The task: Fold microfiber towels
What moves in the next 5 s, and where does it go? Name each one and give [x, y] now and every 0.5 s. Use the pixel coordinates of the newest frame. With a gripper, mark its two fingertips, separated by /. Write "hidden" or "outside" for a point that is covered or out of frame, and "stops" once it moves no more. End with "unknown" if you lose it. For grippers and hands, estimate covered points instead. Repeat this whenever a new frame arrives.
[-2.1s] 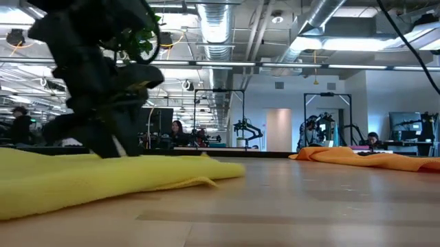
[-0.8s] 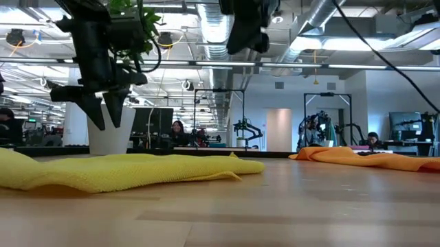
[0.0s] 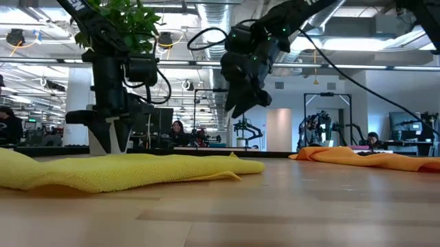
yellow microfiber towel: [113, 171] [113, 171] [111, 170] [115, 167] [124, 158] [127, 150] [133, 142] [149, 131] [149, 126] [149, 126] [156, 126]
robot's left gripper: [110, 153]/[122, 152] [105, 163]/[117, 163] [110, 163]/[111, 163] [136, 137]/[136, 137] [173, 111]/[173, 111] [187, 88]/[187, 88] [186, 73]/[186, 73] [183, 50]/[183, 50] [171, 49]/[171, 49] stops
robot's right gripper: [226, 110]/[233, 118] [225, 115]/[231, 121] [223, 114]/[228, 119] [230, 126]/[228, 128] [211, 116]/[207, 116] [197, 103]/[191, 101] [194, 99]/[188, 98] [200, 105]/[196, 106] [227, 123]/[224, 125] [243, 132]/[240, 133] [246, 134]/[246, 134]

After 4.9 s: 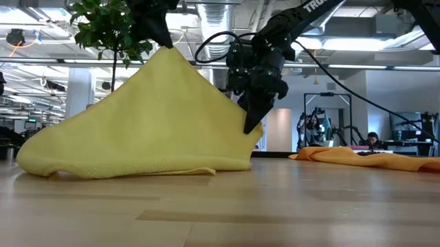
yellow microfiber towel: [149, 126] [183, 123] [216, 106] [222, 95] [226, 93] [232, 96] [243, 100] [259, 108] [254, 123] [247, 138] [249, 149]
robot's left gripper: [171, 49]/[171, 49] [163, 58]/[163, 58] [182, 46]/[182, 46] [183, 26]/[183, 26] [182, 31]/[182, 31] [169, 33]/[169, 33] [155, 34]/[155, 34] [122, 68]/[122, 68] [147, 82]/[147, 82] [170, 99]/[170, 99] [173, 104]/[175, 104]
robot's right gripper: [246, 134]/[245, 134] [254, 112]/[254, 112] [266, 69]/[266, 69] [265, 53]/[265, 53] [273, 54]/[273, 54] [286, 56]/[286, 56] [319, 77]/[319, 77] [369, 81]/[368, 81] [334, 93]/[334, 93] [304, 123]/[304, 123] [301, 134]/[301, 134]

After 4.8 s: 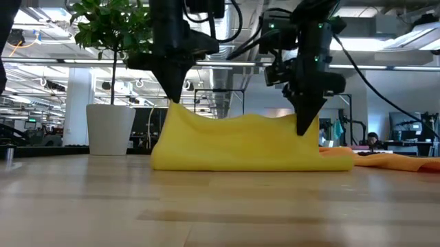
yellow microfiber towel: [246, 145] [254, 154] [254, 155] [254, 156] [254, 156] [254, 156] [254, 156] [257, 153] [260, 150] [287, 147] [309, 145]
robot's left gripper: [174, 103]/[174, 103] [171, 105]/[178, 104] [165, 101]/[173, 97] [168, 99]/[173, 96] [173, 128]/[177, 128] [164, 150]/[161, 156] [162, 159]/[158, 165] [159, 166]/[158, 167] [216, 117]/[216, 117] [264, 122]/[264, 122] [305, 116]/[305, 116]
robot's right gripper: [300, 134]/[300, 134] [300, 134]/[297, 133] [302, 111]/[296, 113] [312, 44]/[306, 59] [334, 17]/[320, 39] [332, 17]/[319, 39] [332, 16]/[318, 38] [335, 18]/[321, 40] [342, 14]/[329, 33] [348, 22]/[340, 38] [357, 19]/[348, 35]

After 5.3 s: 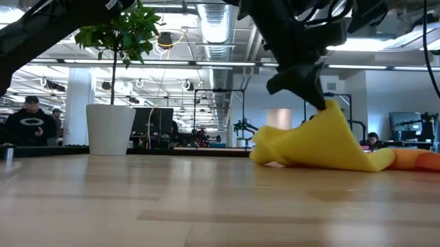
yellow microfiber towel: [319, 144] [334, 144] [338, 144] [336, 150] [334, 155] stops
robot's left gripper: [323, 108]/[323, 108] [340, 113]/[340, 113] [347, 110]/[347, 110] [345, 110]/[345, 110] [349, 109]/[349, 114] [325, 87]/[329, 90] [283, 58]/[287, 57] [269, 29]/[274, 26] [270, 26]/[275, 23] [268, 27]/[272, 24] [266, 29]/[270, 26]
robot's right gripper: [358, 16]/[350, 33] [358, 16]/[350, 33] [358, 16]/[350, 33] [358, 16]/[350, 33] [358, 16]/[350, 33] [360, 17]/[351, 33] [380, 46]/[370, 63] [368, 100]/[373, 114] [365, 150]/[374, 153] [364, 157]/[370, 161] [370, 158]/[375, 161]

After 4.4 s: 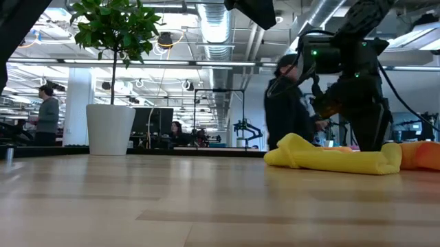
yellow microfiber towel: [333, 157] [333, 157] [333, 157] [336, 154] [357, 150] [365, 151] [371, 152] [372, 154] stops
robot's left gripper: [268, 27]/[272, 24] [266, 29]/[270, 26] [266, 29]/[270, 26] [264, 30]/[268, 27] [264, 30]/[267, 28] [262, 31]/[266, 28] [260, 32]/[264, 30] [260, 32]/[264, 30] [255, 35]/[258, 32] [226, 18]/[230, 15] outside
robot's right gripper: [366, 156]/[372, 161] [370, 157]/[376, 161] [371, 159]/[372, 160] [362, 137]/[362, 137] [376, 121]/[376, 121] [380, 125]/[380, 125] [404, 131]/[404, 131] [403, 135]/[407, 133] [407, 134]/[412, 131] [402, 93]/[389, 98] outside/[438, 104]

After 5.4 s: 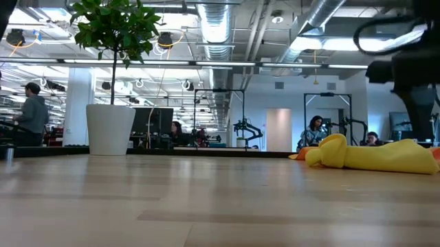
yellow microfiber towel: [371, 156] [370, 156] [366, 154] [371, 151] [403, 138] [433, 137] hidden hidden hidden hidden hidden
robot's right gripper: outside/[419, 136] [439, 170]/[402, 158] [419, 168]/[404, 164] [422, 152]/[421, 152] outside outside outside outside outside outside outside

